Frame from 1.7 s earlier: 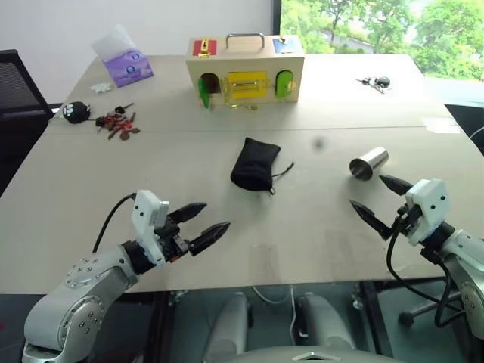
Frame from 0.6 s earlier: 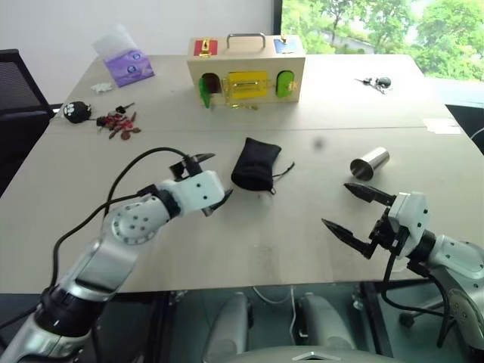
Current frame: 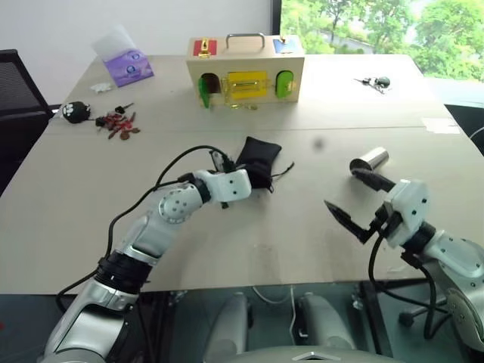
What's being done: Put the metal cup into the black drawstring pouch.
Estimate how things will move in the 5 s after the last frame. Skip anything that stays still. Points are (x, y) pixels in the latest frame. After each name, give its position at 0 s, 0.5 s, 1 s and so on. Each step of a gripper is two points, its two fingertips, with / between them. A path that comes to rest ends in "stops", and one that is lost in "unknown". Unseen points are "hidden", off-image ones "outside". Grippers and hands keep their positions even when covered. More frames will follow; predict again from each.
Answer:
black drawstring pouch: (256, 164) (240, 160) (225, 157) (224, 157) (235, 162) (257, 173) (257, 178) (239, 185) (226, 179) (223, 176) (222, 171)
metal cup: (369, 163) hidden hidden hidden hidden (310, 189) (277, 199) (272, 190) (263, 197) hidden hidden
left gripper: (246, 164)/(247, 170) (229, 160)/(231, 164) (213, 155)/(215, 159) (211, 154)/(213, 158) (224, 158)/(227, 162) (251, 175)/(254, 179) (260, 180)/(262, 183) (253, 187)/(256, 191) (234, 182)/(237, 186) (236, 182)/(238, 186) (239, 178)/(241, 182)
right gripper: (324, 200)/(350, 170) (341, 180)/(361, 159) (358, 160)/(373, 147) (365, 158)/(372, 152) (367, 163)/(372, 160) (322, 186)/(325, 181) (287, 195)/(290, 191) (281, 191)/(284, 187) (272, 203)/(275, 199) (260, 194)/(263, 190) (245, 180)/(248, 176)

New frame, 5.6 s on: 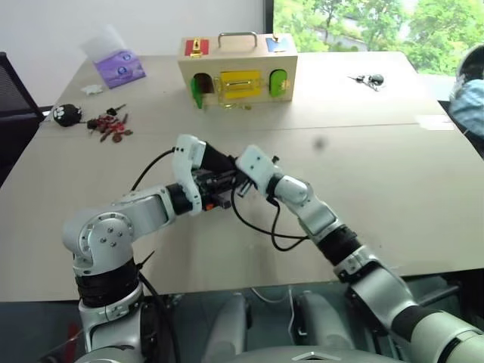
black drawstring pouch: (222, 166) (231, 169) (239, 177) (234, 181) (235, 184) (235, 187) (243, 188) (261, 188) (268, 188) stops
left gripper: (243, 173)/(245, 177) (250, 163)/(252, 167) (250, 162)/(253, 166) (234, 166)/(237, 170) (232, 173)/(235, 177) (230, 180)/(233, 184) (236, 176)/(241, 181) (257, 144)/(273, 152) (283, 128)/(302, 138) (296, 135)/(305, 141) (299, 135)/(303, 140)
right gripper: (228, 163)/(231, 159) (233, 168)/(238, 157) (243, 175)/(244, 154) (269, 194)/(284, 163) (274, 175)/(284, 154) (280, 156)/(285, 145) (286, 138)/(288, 133) (285, 124)/(285, 119) (282, 120)/(282, 115) stops

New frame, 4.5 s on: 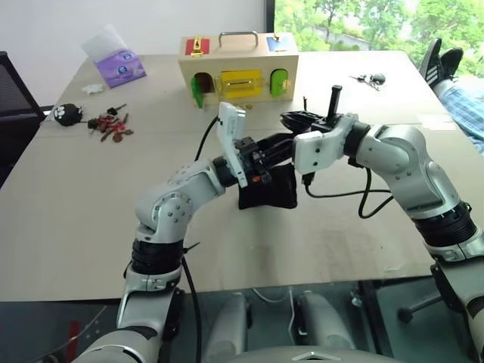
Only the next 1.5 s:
left gripper: (296, 135)/(305, 141) (299, 135)/(303, 140) (292, 143)/(296, 147) (285, 150)/(289, 154)
right gripper: (280, 120)/(281, 115) (281, 120)/(281, 115) (318, 126)/(319, 121) (355, 132)/(357, 128)

